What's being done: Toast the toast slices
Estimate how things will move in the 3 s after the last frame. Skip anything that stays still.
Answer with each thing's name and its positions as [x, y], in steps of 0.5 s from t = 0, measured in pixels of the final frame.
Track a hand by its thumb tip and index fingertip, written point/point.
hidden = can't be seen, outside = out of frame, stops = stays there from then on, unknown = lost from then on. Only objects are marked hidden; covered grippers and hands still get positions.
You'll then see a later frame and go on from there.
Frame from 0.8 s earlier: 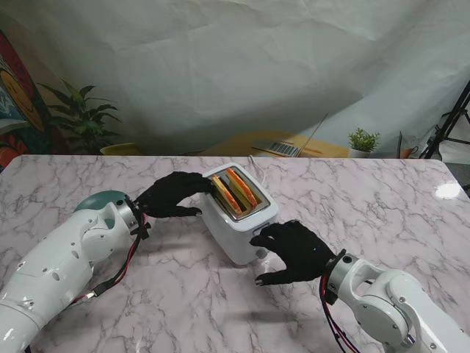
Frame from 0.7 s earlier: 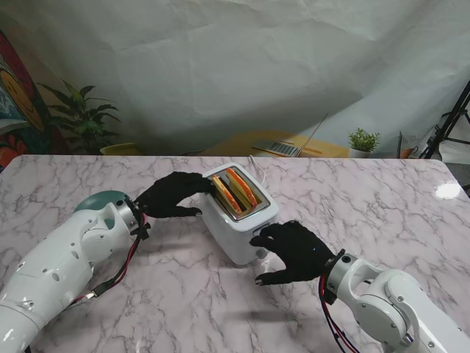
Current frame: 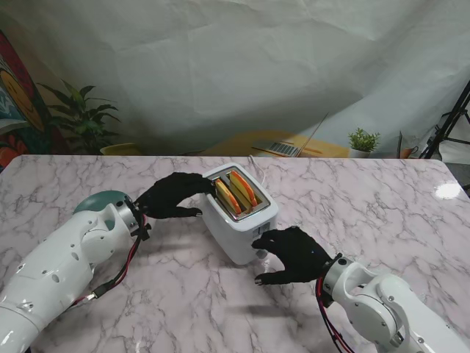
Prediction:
left robot hand: [201, 215]/[215, 192] [201, 215]/[215, 193] [201, 215]/[214, 193] [199, 212]/[211, 188] [186, 193]/[193, 163] [174, 212]/[172, 179] [170, 235]/[164, 200]
right robot hand: [256, 281]/[253, 246] [254, 285]/[251, 250] [256, 288]/[252, 253] [255, 279]/[251, 240] [269, 251]/[269, 201] [278, 248]/[283, 199] [283, 250]/[292, 203]

